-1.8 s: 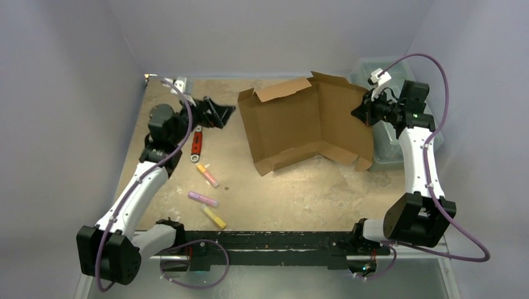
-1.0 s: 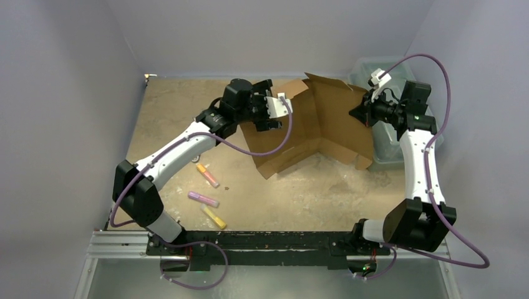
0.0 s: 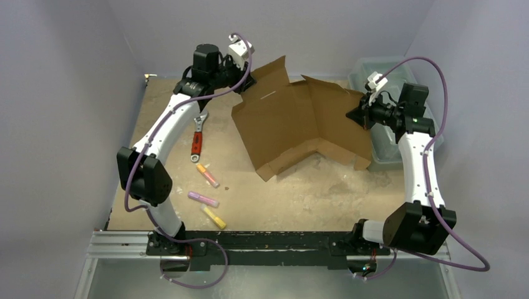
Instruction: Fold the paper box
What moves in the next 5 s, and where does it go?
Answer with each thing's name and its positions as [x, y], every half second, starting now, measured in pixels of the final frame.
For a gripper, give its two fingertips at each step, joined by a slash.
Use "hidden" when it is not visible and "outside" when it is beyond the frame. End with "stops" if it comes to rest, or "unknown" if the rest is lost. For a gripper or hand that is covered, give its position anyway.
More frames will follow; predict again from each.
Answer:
brown cardboard box: [299, 120] [299, 119] [299, 118] [297, 118] [296, 118] [296, 119] [293, 121] [291, 122] [289, 119] [285, 118] [285, 117]
robot's left gripper: [254, 78]/[257, 81] [223, 81]/[235, 85] [208, 132]/[218, 132] [236, 147]/[243, 146] [232, 149]/[241, 147] [236, 155]/[246, 152] [247, 130]/[248, 130] [242, 135]/[250, 134] [240, 166]/[251, 164] [229, 170]/[241, 162] [232, 165]/[244, 157]
robot's right gripper: [347, 113]/[347, 113] [346, 111]/[346, 111] [345, 107]/[345, 107] [345, 109]/[345, 109] [344, 110]/[344, 110] [342, 112]/[342, 112] [341, 113]/[341, 113] [339, 115]/[339, 115] stops

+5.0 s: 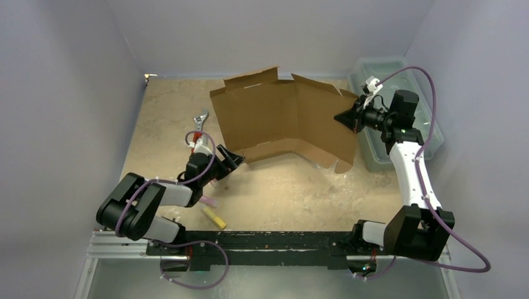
brown cardboard box: [285, 117] [286, 102] [285, 93] [283, 95] [286, 100] [291, 103] [296, 102] [296, 101] [284, 106] [286, 109] [289, 120]
robot's left gripper: [233, 165]/[244, 157] [219, 141]/[235, 138] [204, 130]/[224, 129] [205, 116]/[219, 118] [216, 118]/[220, 119] [214, 122]/[224, 121] [207, 106]/[218, 106] [209, 94]/[220, 102] [213, 100]/[221, 106] [221, 109]/[223, 111] [238, 117]/[238, 117]
robot's right gripper: [335, 116]/[335, 116] [341, 101]/[341, 101] [345, 92]/[345, 92] [345, 92]/[345, 92] [343, 95]/[343, 95] [340, 104]/[340, 104] [340, 107]/[340, 107] [345, 104]/[345, 104] [345, 103]/[345, 103] [342, 103]/[343, 103] [333, 113]/[334, 113]

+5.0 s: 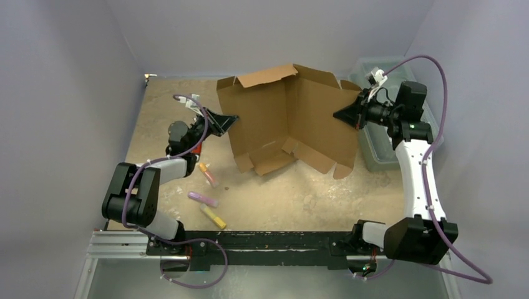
brown cardboard box: [289, 119] [287, 127] [287, 126] [283, 129] [282, 130] [282, 132] [282, 134] [283, 135] [289, 141] [294, 151] [294, 154]
robot's left gripper: [237, 116]/[238, 116] [235, 123]/[236, 123] [234, 126]/[239, 124] [211, 110]/[220, 105] [201, 95]/[214, 97] [206, 89]/[216, 92] [215, 91]/[216, 91] [212, 98]/[213, 98] [225, 101]/[225, 102] [236, 105]/[237, 105] [239, 107]/[240, 107]
robot's right gripper: [334, 113]/[334, 113] [330, 117]/[330, 117] [331, 114]/[331, 114] [331, 117]/[331, 117] [331, 119]/[331, 119] [331, 119]/[331, 119] [331, 118]/[331, 118] [328, 116]/[329, 116] [329, 110]/[340, 97] [301, 120]/[306, 96] [274, 119]/[277, 99]

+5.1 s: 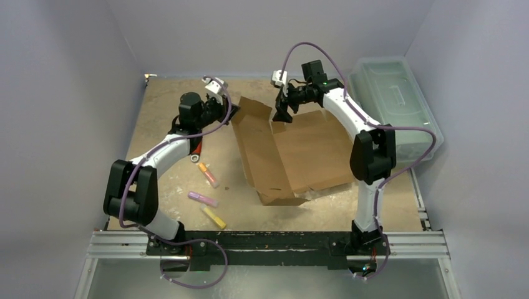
brown cardboard box: [293, 154] [293, 155] [292, 156] [291, 157] [291, 157] [289, 156] [274, 146] [252, 135] [235, 133] [234, 135] [237, 130]
robot's left gripper: [239, 107]/[240, 107] [244, 109]/[244, 109] [247, 120]/[251, 120] [206, 124]/[219, 121] [223, 160]/[232, 155] [235, 158]/[236, 157] [216, 132]/[217, 132] [200, 104]/[201, 104] [196, 106]/[197, 106] stops
robot's right gripper: [272, 119]/[276, 101] [273, 135]/[275, 118] [283, 157]/[286, 140] [291, 158]/[295, 141] [294, 157]/[298, 139] [294, 157]/[298, 140] [306, 146]/[313, 129] [311, 129]/[322, 115] [304, 139]/[315, 132] [285, 140]/[292, 137] [277, 143]/[279, 142]

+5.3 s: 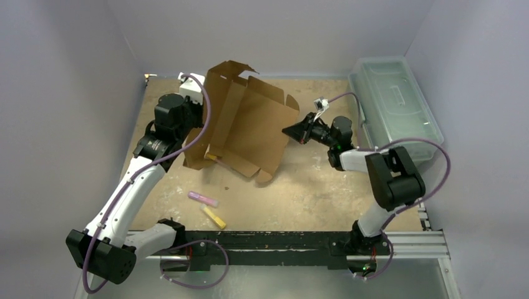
brown cardboard box: [239, 122] [260, 101] [280, 102] [288, 104] [292, 106] [293, 107] [293, 107] [295, 106] stops
orange and pink marker: [218, 161] [236, 143] stops
robot's left gripper: [201, 106]/[202, 106] [213, 104]/[214, 104] [228, 104]/[229, 104] [246, 108]/[247, 108] [244, 118]/[249, 119] [239, 115]/[251, 117] [224, 96]/[234, 97] [239, 107]/[240, 107] [252, 112]/[253, 111] [257, 99]/[258, 99] [239, 101]/[242, 100]
robot's right gripper: [283, 128]/[283, 128] [303, 108]/[303, 107] [327, 110]/[327, 110] [339, 111]/[339, 111] [337, 119]/[337, 119] [339, 121]/[339, 121] [338, 121]/[339, 121] [338, 121]/[338, 121] [335, 124]/[335, 124] [335, 124]/[335, 124] [338, 121]/[338, 121]

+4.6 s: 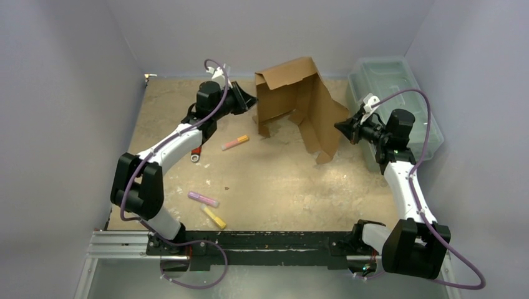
robot's left gripper: [256, 100]/[257, 99] [237, 100]/[240, 100] [237, 59]/[254, 70] [241, 68]/[253, 81] [230, 105]/[235, 108] [250, 97]/[254, 99] [256, 93]/[265, 97] [259, 87]/[269, 92] [255, 88]/[265, 95] [233, 78]/[249, 88] [242, 63]/[257, 79]

